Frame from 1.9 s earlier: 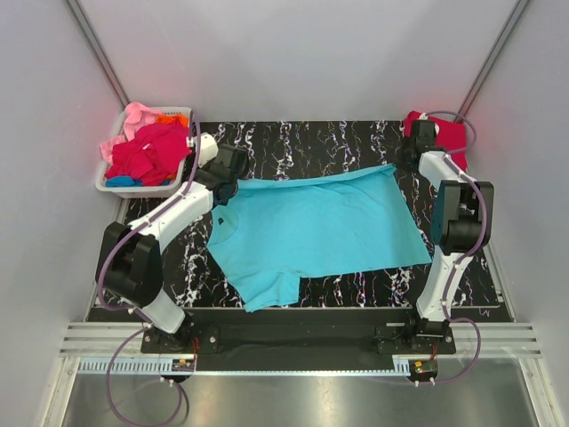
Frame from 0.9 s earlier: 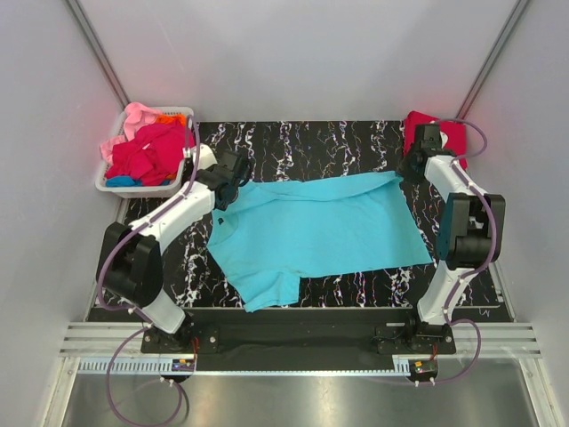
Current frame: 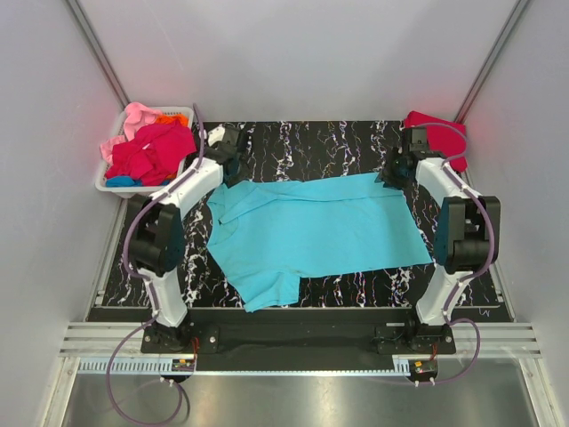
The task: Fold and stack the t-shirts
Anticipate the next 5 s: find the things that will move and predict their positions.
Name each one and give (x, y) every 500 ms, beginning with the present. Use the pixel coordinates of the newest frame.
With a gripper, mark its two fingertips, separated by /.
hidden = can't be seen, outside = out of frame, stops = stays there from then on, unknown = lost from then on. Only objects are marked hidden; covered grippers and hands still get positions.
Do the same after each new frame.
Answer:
turquoise t-shirt: (315, 233) (315, 233) (315, 233) (315, 233) (315, 233) (316, 234) (315, 234) (315, 234) (315, 233) (315, 222) (315, 206)
robot's left gripper: (236, 181)/(244, 176) (245, 183)/(253, 179) (251, 186)/(259, 182) (258, 190)/(258, 190) (258, 205)/(258, 205) (252, 226)/(257, 224) (250, 216)/(257, 214) (246, 197)/(251, 194) (239, 201)/(243, 198) (239, 188)/(242, 185) (240, 168)/(243, 166)
robot's right gripper: (376, 181)/(383, 185) (368, 187)/(374, 190) (364, 191)/(370, 194) (365, 192)/(371, 195) (360, 193)/(366, 196) (359, 194)/(365, 197) (359, 194)/(365, 197) (352, 183)/(358, 185) (359, 188)/(366, 190) (360, 179)/(367, 182) (360, 166)/(367, 168)

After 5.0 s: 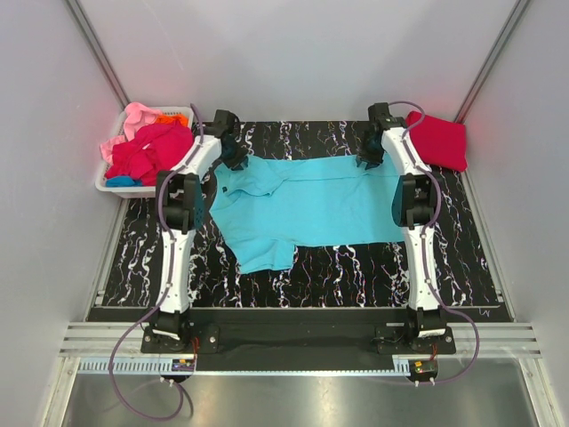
robot's left gripper: (241, 168)/(244, 166) (209, 154)/(213, 150) (231, 241)/(235, 239) (243, 268)/(247, 265) (248, 266)/(249, 265) (246, 267)/(247, 267) (242, 269)/(242, 269) (237, 267)/(237, 267) stops
robot's right gripper: (359, 166)/(366, 168) (386, 169)/(403, 175) (385, 210)/(410, 222) (377, 222)/(399, 234) (375, 222)/(397, 233) (375, 223)/(396, 235) (389, 225)/(410, 238) (401, 237)/(418, 252) (408, 242)/(417, 254) (424, 242)/(432, 254) (425, 244)/(425, 245)

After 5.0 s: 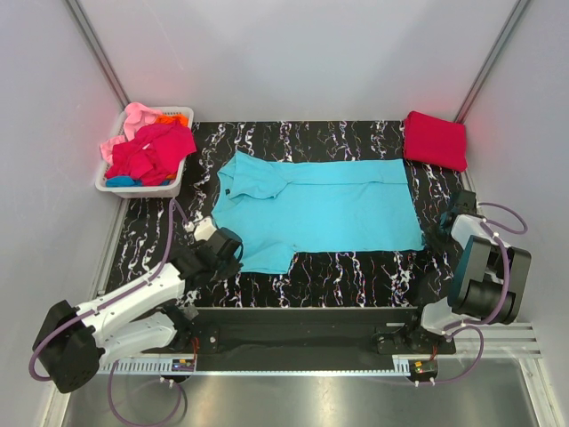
turquoise t-shirt: (317, 209) (317, 210) (319, 212) (320, 212) (320, 212) (320, 212) (319, 209) (317, 203) (314, 196) stops
robot's left gripper: (237, 266)/(237, 266) (237, 265)/(237, 265) (236, 255)/(236, 255) (248, 251)/(249, 250) (250, 253)/(253, 252) (254, 255)/(254, 255) (249, 242)/(249, 242) (244, 215)/(244, 215) (229, 190)/(229, 190) (233, 180)/(233, 180) (227, 181)/(230, 179)
robot's right gripper: (425, 244)/(426, 246) (431, 245)/(431, 245) (435, 239)/(435, 239) (430, 237)/(430, 237) (429, 236)/(429, 236) (427, 236)/(427, 236) (425, 233)/(425, 233) (425, 203)/(425, 203) (416, 183)/(416, 183) (410, 173)/(410, 173) (403, 171)/(410, 181)

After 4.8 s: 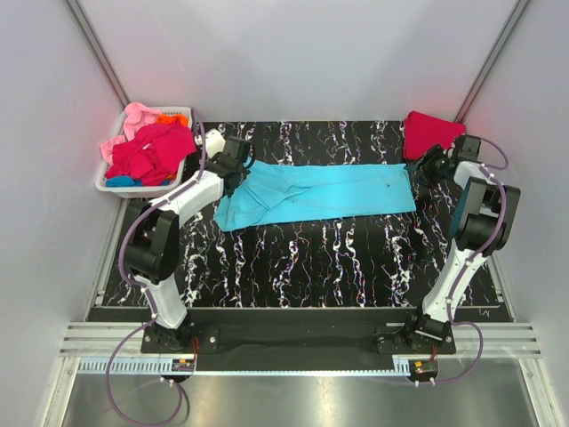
turquoise t-shirt: (311, 192) (312, 192) (312, 192) (313, 193) (321, 196) (324, 201) stops
robot's left gripper: (234, 175)/(234, 175) (222, 178)/(227, 174) (241, 213)/(246, 210) (239, 224)/(242, 222) (224, 228)/(227, 227) (221, 233)/(225, 231) (240, 219)/(246, 214) (253, 210)/(257, 206) (245, 209)/(249, 205) (241, 212)/(245, 208) (241, 218)/(245, 214)
robot's right gripper: (405, 168)/(413, 178) (390, 180)/(398, 189) (366, 196)/(375, 205) (370, 199)/(379, 207) (378, 202)/(388, 211) (383, 216)/(394, 225) (340, 209)/(351, 215) (286, 221)/(297, 223) (278, 221)/(287, 222) (282, 219)/(282, 219) (283, 212)/(283, 212)

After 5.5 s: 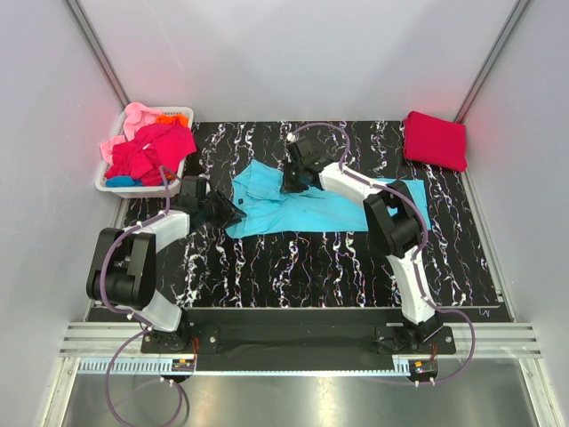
turquoise t-shirt: (325, 203) (328, 201) (328, 200) (328, 200) (328, 199) (328, 200) (328, 200) (327, 199) (321, 205) (319, 214) (319, 218)
robot's left gripper: (241, 219)/(245, 214) (241, 220)/(245, 216) (237, 225)/(240, 223) (229, 231)/(230, 230) (229, 231)/(230, 230) (252, 208)/(254, 206) (275, 194)/(277, 193) (271, 198)/(273, 197) (263, 191)/(266, 189) (266, 169)/(270, 167) (274, 161)/(278, 158)
robot's right gripper: (282, 192)/(282, 192) (298, 193)/(298, 193) (298, 192)/(298, 192) (300, 186)/(300, 186) (308, 183)/(324, 185) (327, 185)/(341, 187) (352, 205)/(365, 208) (357, 220)/(368, 223) (350, 230)/(357, 233) (314, 253)/(322, 255) (310, 226)/(322, 228)

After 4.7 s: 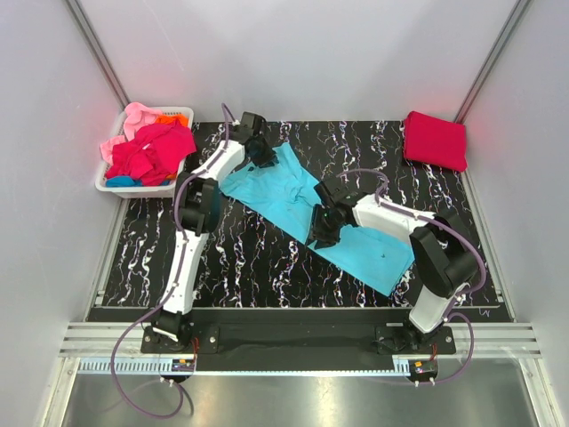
turquoise t-shirt: (318, 218) (319, 218) (319, 218) (318, 216) (298, 222) (289, 226) stops
robot's left gripper: (272, 164)/(276, 162) (270, 165)/(274, 162) (274, 180)/(279, 178) (273, 190)/(278, 188) (273, 175)/(279, 173) (272, 174)/(278, 172) (255, 165)/(261, 162) (254, 257)/(263, 252) (255, 287)/(265, 279) (257, 295)/(268, 288) (284, 271)/(295, 268)
robot's right gripper: (307, 245)/(314, 247) (324, 221)/(338, 223) (343, 244)/(356, 246) (336, 242)/(348, 244) (293, 256)/(304, 257) (278, 263)/(289, 263) (317, 216)/(333, 219) (341, 259)/(352, 262) (332, 277)/(342, 280) (323, 281)/(332, 283) (306, 261)/(316, 261)

